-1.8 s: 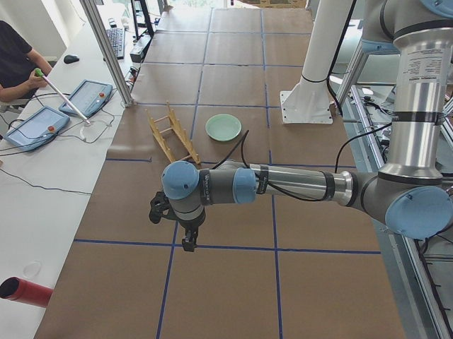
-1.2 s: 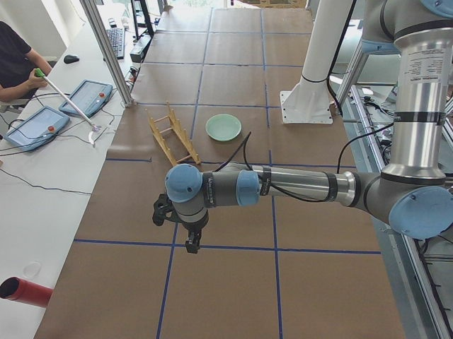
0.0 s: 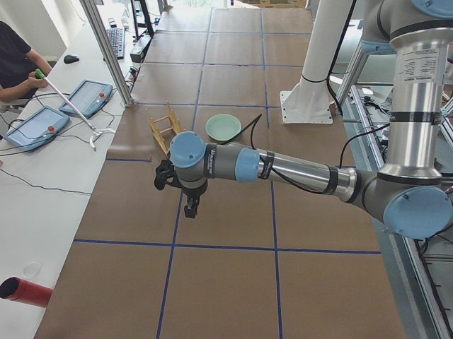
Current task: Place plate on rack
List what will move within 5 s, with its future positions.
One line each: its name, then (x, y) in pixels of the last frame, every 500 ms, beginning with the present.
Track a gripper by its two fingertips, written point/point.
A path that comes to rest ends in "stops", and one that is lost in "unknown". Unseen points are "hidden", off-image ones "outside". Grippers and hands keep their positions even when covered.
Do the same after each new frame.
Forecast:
light green plate: (223, 127) (223, 127) (223, 127) (223, 127) (223, 127) (223, 127) (222, 125) (221, 122) (215, 117) (193, 105) (170, 94)
robot's left gripper: (194, 212)/(201, 188) (205, 173)/(207, 153) (211, 143)/(209, 126) (219, 122)/(217, 108) (226, 120)/(224, 109) (224, 121)/(224, 112) (227, 122)/(227, 114) (227, 118)/(227, 116) (215, 100)/(215, 100) (193, 70)/(193, 70) (165, 60)/(164, 59)

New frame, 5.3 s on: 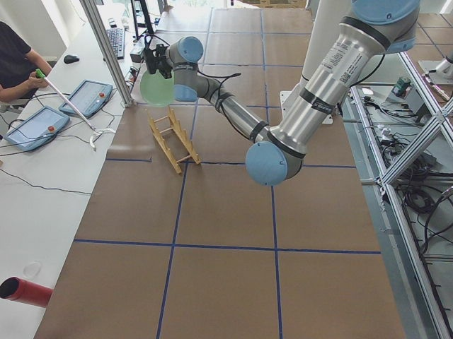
light green plate: (158, 88) (151, 94) (147, 95) (150, 100) (154, 105) (158, 109) stops
robot's left gripper: (157, 67)/(157, 66) (153, 74)/(152, 73) (148, 75)/(148, 75) (153, 79)/(153, 78) (155, 87)/(155, 86) (156, 92)/(156, 91) (157, 94)/(157, 93) (159, 96)/(155, 83) (160, 106)/(158, 87) (155, 148)/(161, 129) (173, 223)/(184, 201)

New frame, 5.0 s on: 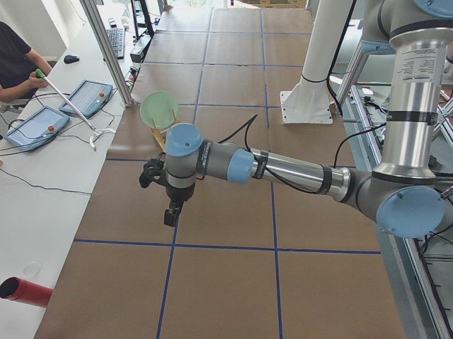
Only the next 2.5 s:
robot's left gripper: (172, 222)/(183, 199) (196, 250)/(205, 224) (211, 258)/(217, 231) (211, 256)/(215, 229) (204, 250)/(207, 223) (203, 248)/(205, 221)

